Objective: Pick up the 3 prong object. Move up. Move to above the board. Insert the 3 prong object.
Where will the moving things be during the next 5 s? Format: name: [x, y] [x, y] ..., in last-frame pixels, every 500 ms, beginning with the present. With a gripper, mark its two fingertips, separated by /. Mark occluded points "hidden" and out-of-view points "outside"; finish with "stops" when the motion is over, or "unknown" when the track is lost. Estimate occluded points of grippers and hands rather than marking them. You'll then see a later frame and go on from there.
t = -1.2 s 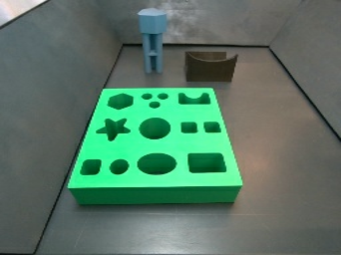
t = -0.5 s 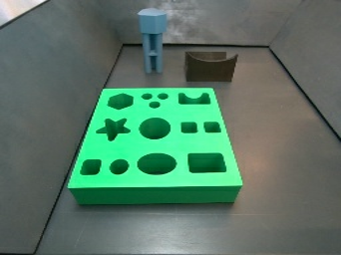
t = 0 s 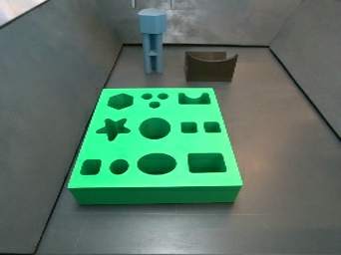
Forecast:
blue three-prong object: [152, 39] [152, 39] [152, 39] [151, 38] [150, 37] [149, 32] [145, 18] [139, 11] [133, 5] [133, 3] [142, 5]
gripper: [172, 9]/[138, 8] [171, 19]/[138, 18] [169, 29]/[137, 29] [160, 34]/[146, 34] [160, 33]/[145, 33] [158, 28]/[144, 29] [155, 8]/[140, 8] outside outside outside outside

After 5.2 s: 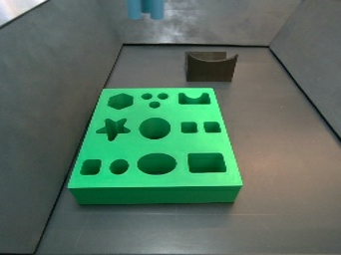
blue three-prong object: [145, 6] [153, 8] [164, 9] [169, 12] [172, 17] [170, 21] [167, 29] [164, 38] [159, 45] [156, 51] [156, 55]
gripper: outside outside outside outside outside outside [173, 1]/outside [168, 26]/[158, 19] [163, 38]/[153, 30] [160, 46]/[150, 38] [158, 52]/[149, 43]

